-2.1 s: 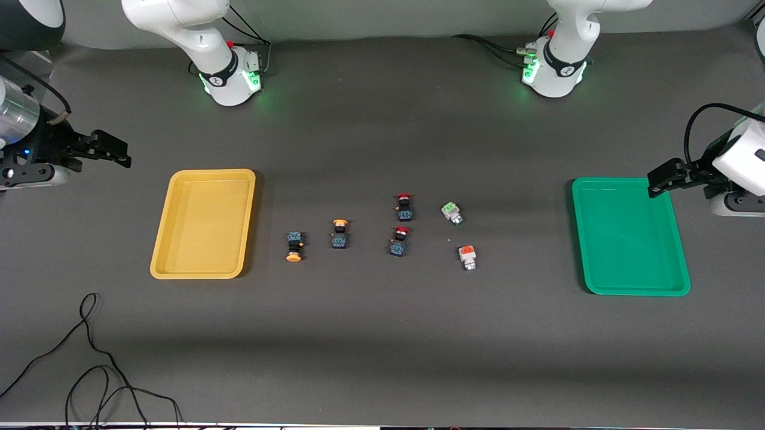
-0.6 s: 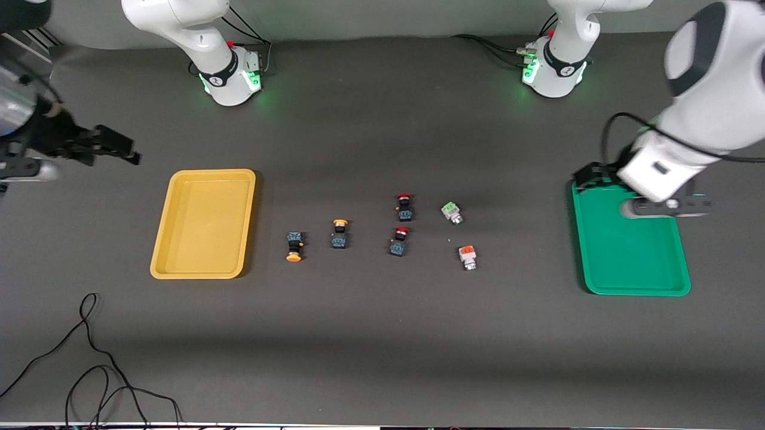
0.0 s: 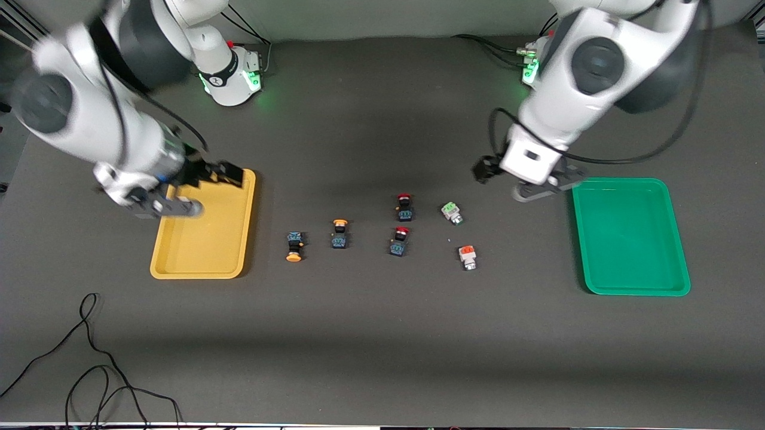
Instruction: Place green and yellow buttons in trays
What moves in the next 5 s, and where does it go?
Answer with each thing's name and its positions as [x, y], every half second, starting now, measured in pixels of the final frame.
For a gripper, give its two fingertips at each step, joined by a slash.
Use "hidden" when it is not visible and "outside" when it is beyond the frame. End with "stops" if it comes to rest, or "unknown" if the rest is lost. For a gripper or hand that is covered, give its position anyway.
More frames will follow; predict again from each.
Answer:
black button with yellow cap: [294, 246] [294, 246] [293, 246] [274, 244] [255, 243] [198, 232] [200, 228] [212, 230] [221, 233] stops
white and green button: [452, 213] [452, 213] [452, 213] hidden hidden hidden hidden hidden hidden hidden [607, 241]
robot's left gripper: [483, 180]/[521, 168] [445, 175]/[477, 156] [438, 182]/[470, 164] [438, 203]/[468, 186] [426, 219]/[453, 204] [438, 221]/[465, 209] [435, 216]/[461, 206] [440, 214]/[452, 210] [448, 214]/[462, 209] [552, 227]/[569, 226] [605, 237]/[621, 239]
robot's right gripper: [201, 184]/[241, 185] [255, 224]/[289, 225] [285, 235]/[315, 235] [283, 244]/[306, 244] [259, 238]/[274, 239] [185, 227]/[201, 226] [199, 228]/[213, 225] [216, 234]/[229, 231] [212, 235]/[235, 229] [197, 229]/[227, 222] [239, 231]/[272, 229]

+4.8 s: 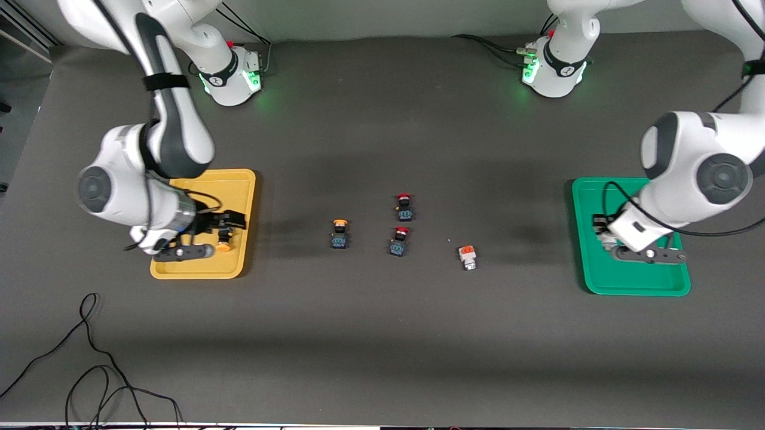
black button with yellow cap: [339, 233] [339, 233] [340, 233] [342, 233] [342, 233] [321, 231] [250, 227] [213, 225] [205, 228] [197, 231] [197, 231]
robot's left gripper: [599, 231]/[616, 232] [598, 237]/[612, 239] [605, 237]/[622, 239] [618, 243]/[653, 243] [550, 244]/[588, 242] [461, 241]/[495, 239] [460, 256]/[490, 254] [447, 255]/[477, 250] [458, 259]/[480, 255] [460, 259]/[474, 256] [502, 245]/[519, 243]
robot's right gripper: [213, 230]/[244, 226] [271, 235]/[305, 235] [310, 240]/[342, 241] [320, 244]/[350, 245] [330, 246]/[344, 247] [319, 248]/[333, 249] [241, 237]/[256, 239] [174, 237]/[189, 236] [171, 237]/[184, 235] [192, 242]/[205, 240] [189, 245]/[207, 242]

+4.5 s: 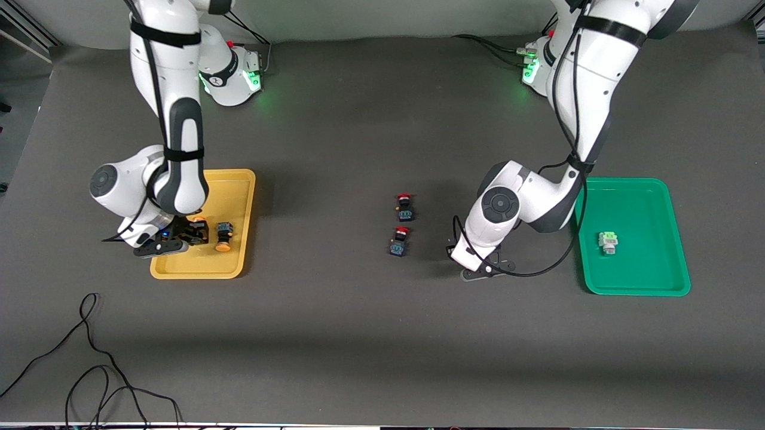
white and orange button: hidden hidden [675, 247] [668, 248] [658, 248] [650, 248] stops
robot's left gripper: [461, 259]/[474, 256] [503, 245]/[519, 243] [635, 243]/[653, 244] [661, 247]/[677, 249] [650, 248]/[671, 250] [661, 243]/[699, 247] [667, 213]/[715, 217] [625, 192]/[676, 195] [619, 193]/[670, 195] [630, 190]/[683, 192] [643, 193]/[696, 193]
robot's right gripper: [192, 242]/[205, 240] [189, 245]/[207, 242] [174, 242]/[204, 236] [134, 229]/[167, 221] [73, 191]/[117, 186] [23, 182]/[71, 180] [43, 186]/[91, 184] [36, 194]/[84, 190] [30, 180]/[79, 176] [57, 163]/[106, 159] [69, 167]/[116, 163]

